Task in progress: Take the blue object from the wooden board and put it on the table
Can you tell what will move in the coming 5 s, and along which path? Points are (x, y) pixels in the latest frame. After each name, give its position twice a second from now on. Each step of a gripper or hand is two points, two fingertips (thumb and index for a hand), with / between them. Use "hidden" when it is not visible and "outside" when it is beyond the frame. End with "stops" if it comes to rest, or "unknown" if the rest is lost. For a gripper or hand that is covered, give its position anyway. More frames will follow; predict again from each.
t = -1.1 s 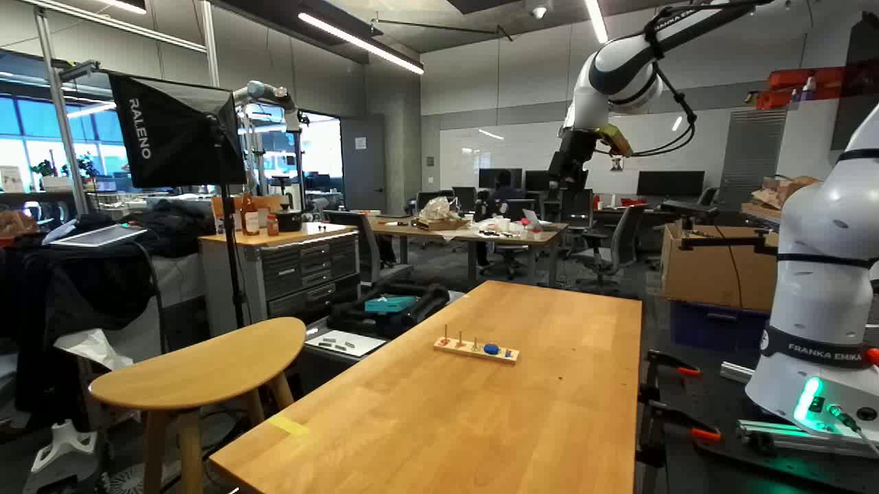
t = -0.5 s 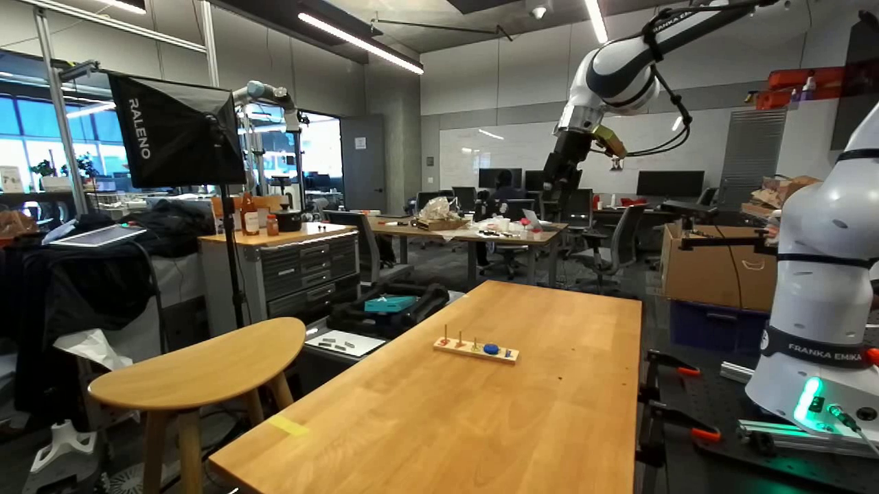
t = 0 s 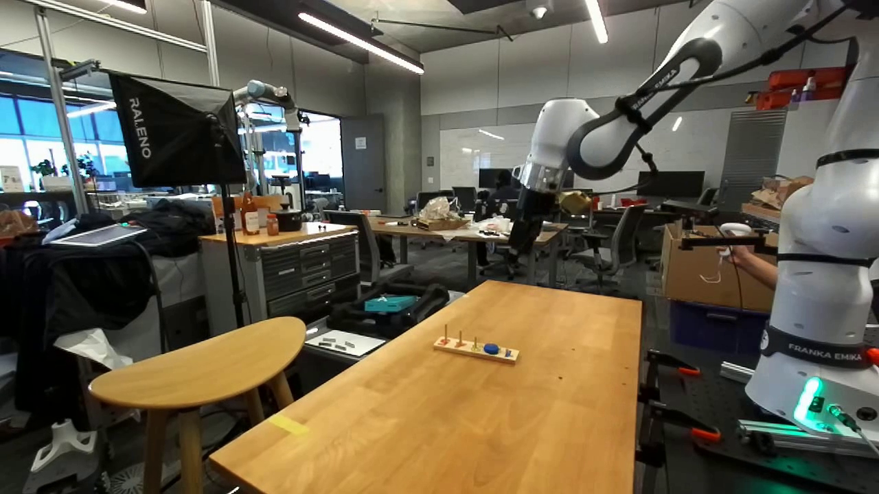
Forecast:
blue disc: (492, 349) (492, 349) (492, 349) (491, 349) (489, 349) (488, 350) (488, 351) (480, 335) (483, 314) (489, 319) (496, 328)
white VR controller: (733, 237) (708, 248) (706, 260) (708, 264) (710, 264) (713, 265) (718, 256) (732, 241) (730, 265) (740, 248) (752, 225)
human hand: (735, 239)/(722, 248) (709, 248)/(695, 254) (707, 261)/(693, 267) (709, 265)/(694, 271) (712, 266)/(697, 271) (715, 266)/(700, 272) (719, 254)/(705, 260) (732, 242)/(717, 249) (731, 267)/(716, 272) (740, 250)/(725, 256) (751, 226)/(736, 233)
gripper: (525, 253)/(513, 262) (506, 298)/(493, 313) (487, 317)/(471, 330) (492, 336)/(476, 350) (495, 341)/(480, 355) (493, 348)/(484, 356) (492, 349)/(485, 355) (484, 335)/(477, 341) (485, 310)/(478, 316) (499, 319)/(492, 326) (496, 314)/(482, 327)

